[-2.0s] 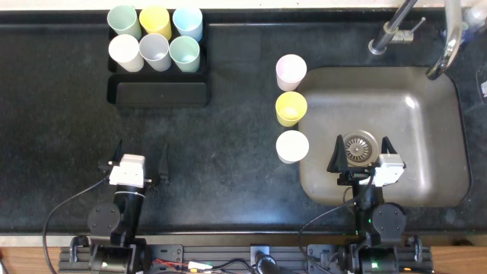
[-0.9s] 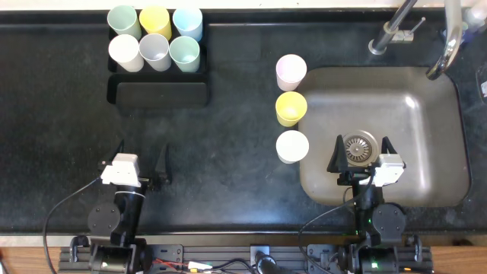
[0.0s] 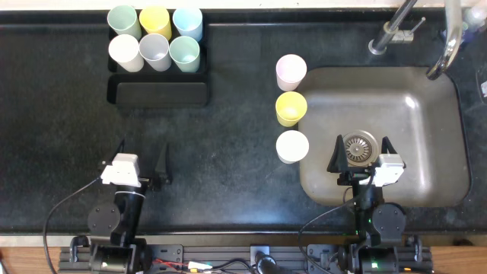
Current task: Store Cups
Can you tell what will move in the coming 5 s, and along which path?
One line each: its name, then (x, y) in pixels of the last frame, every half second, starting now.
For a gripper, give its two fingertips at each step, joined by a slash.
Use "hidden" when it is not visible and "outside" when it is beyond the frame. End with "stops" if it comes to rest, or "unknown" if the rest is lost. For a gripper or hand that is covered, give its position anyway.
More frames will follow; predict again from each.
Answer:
pink cup: (291, 72) (291, 72) (291, 72) (291, 72) (291, 72) (291, 72) (250, 30) (206, 36) (161, 54) (116, 72) (119, 76)
robot's left gripper: (123, 140)/(163, 144) (130, 89)/(167, 86) (244, 32)/(283, 28) (258, 58)/(294, 56) (253, 71)/(288, 68) (258, 72)/(283, 70) (249, 40)/(249, 40) (75, 59)/(76, 58) (102, 90)/(103, 89) (102, 83)/(103, 83) (108, 91)/(108, 91)

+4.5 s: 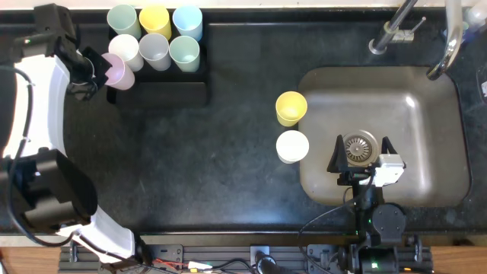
pink cup: (116, 72) (119, 76) (121, 80) (123, 84) stops
yellow cup: (291, 109) (291, 109) (291, 109) (291, 109) (291, 109) (291, 109) (291, 109) (288, 109) (246, 85) (180, 57) (159, 73)
robot's left gripper: (102, 83)/(103, 83) (108, 91)/(108, 91) (99, 106)/(121, 80) (101, 77)/(130, 48) (242, 83)/(281, 79) (251, 105)/(288, 100) (255, 111)/(288, 107) (267, 112)/(274, 111) (262, 102)/(263, 102) (139, 76)/(139, 75) (139, 88)/(140, 88)

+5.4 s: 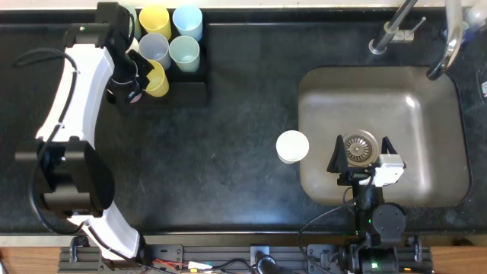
robot's left gripper: (142, 90)/(142, 90) (145, 93)/(145, 93) (136, 105)/(154, 80) (118, 107)/(140, 71) (102, 137)/(141, 128) (118, 138)/(160, 144) stops
robot's right gripper: (341, 137)/(383, 137) (341, 137)/(383, 137) (341, 137)/(383, 137) (341, 136)/(383, 137) (341, 137)/(383, 137) (341, 137)/(383, 137) (341, 137)/(383, 137) (341, 137)/(383, 137) (341, 138)/(383, 139) (327, 152)/(371, 146) (301, 147)/(335, 132)

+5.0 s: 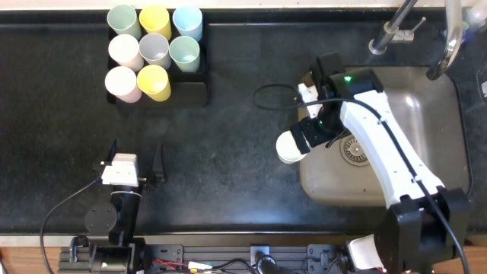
white cup: (292, 147) (292, 147) (296, 144) (266, 61) (188, 68) (193, 76) (193, 79) (193, 82) (191, 83) (187, 83) (186, 83)
robot's right gripper: (301, 147)/(335, 132) (296, 147)/(327, 131) (311, 138)/(311, 138) (286, 55)/(286, 55) (205, 59)/(205, 59) (209, 70)/(209, 70) (208, 75)/(208, 75) (207, 78)/(207, 78) (208, 79)/(208, 79) (198, 87)/(219, 70) (196, 60)/(227, 37)

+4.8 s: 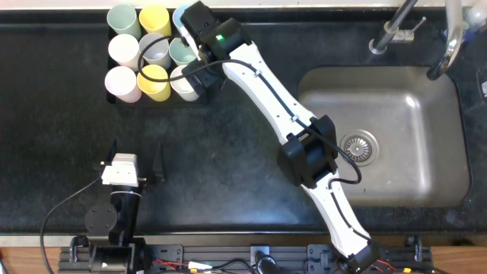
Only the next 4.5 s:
robot's right gripper: (199, 84)/(227, 62) (241, 31)/(282, 9) (341, 120)/(385, 123) (357, 133)/(398, 144) (377, 133)/(418, 149) (373, 132)/(413, 147) (373, 133)/(412, 148) (342, 136)/(381, 138) stops

